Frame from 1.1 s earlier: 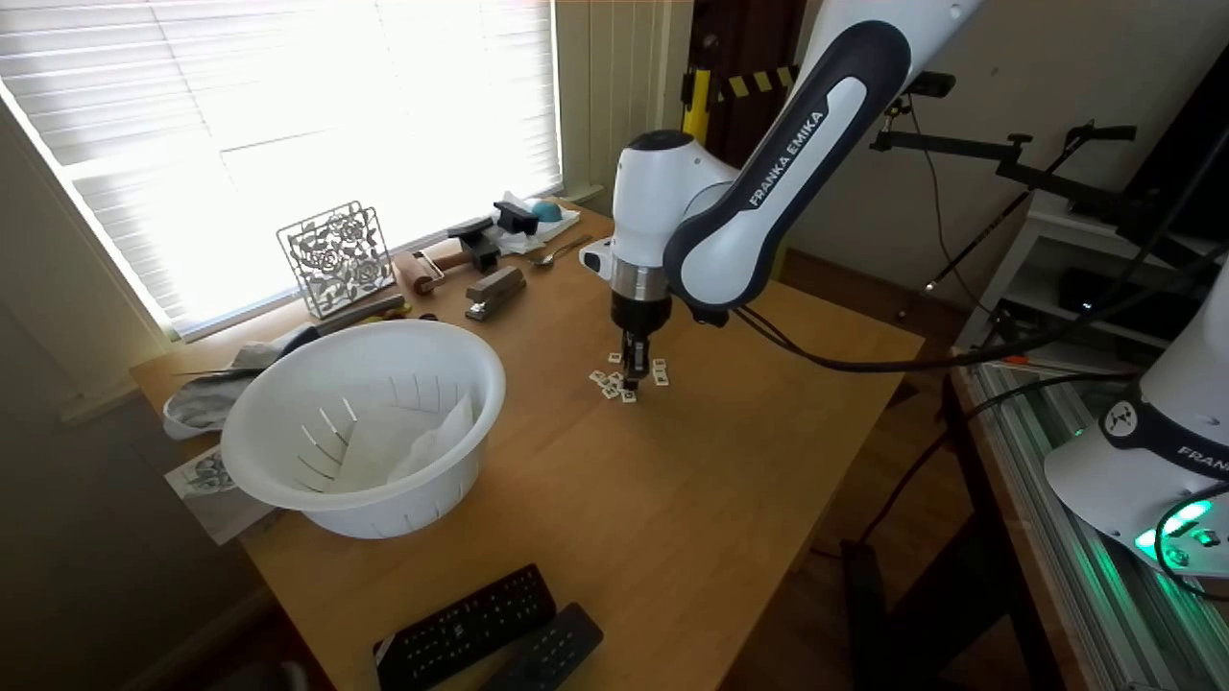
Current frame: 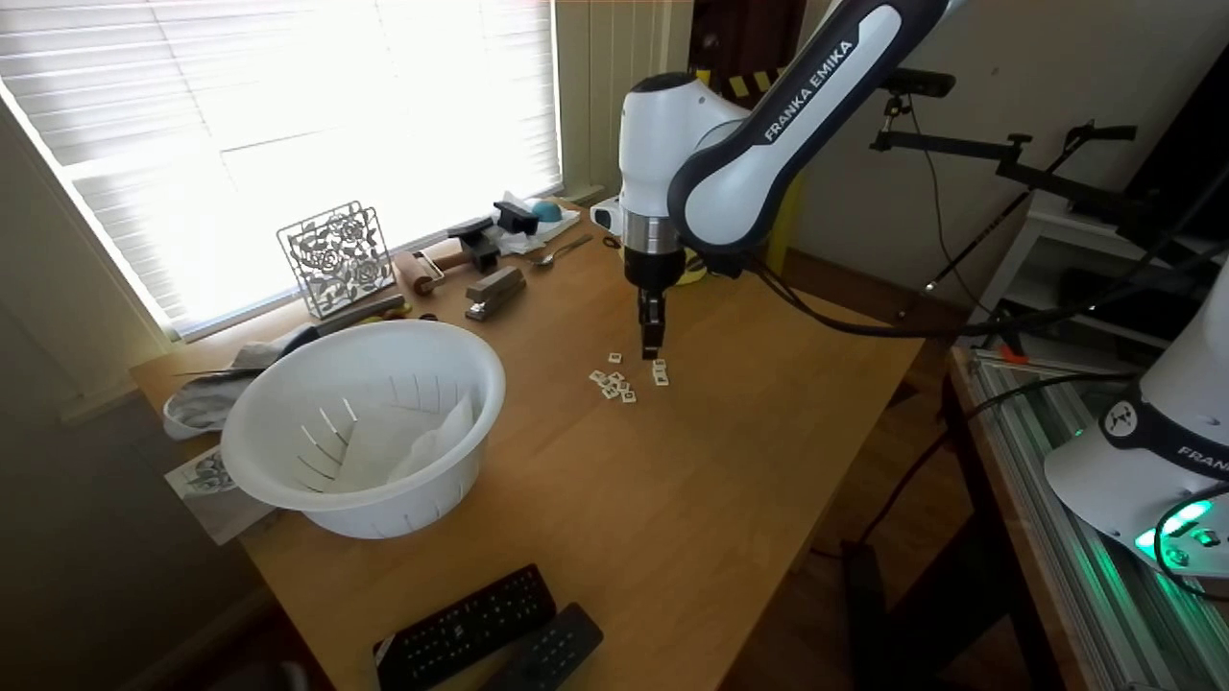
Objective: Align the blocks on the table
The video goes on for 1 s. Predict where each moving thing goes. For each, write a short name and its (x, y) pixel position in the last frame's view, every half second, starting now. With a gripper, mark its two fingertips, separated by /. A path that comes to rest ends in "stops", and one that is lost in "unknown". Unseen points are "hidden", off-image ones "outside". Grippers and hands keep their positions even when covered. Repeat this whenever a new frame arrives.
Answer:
gripper: (649, 337)/(650, 357) (669, 313)/(673, 349) (688, 300)/(693, 337)

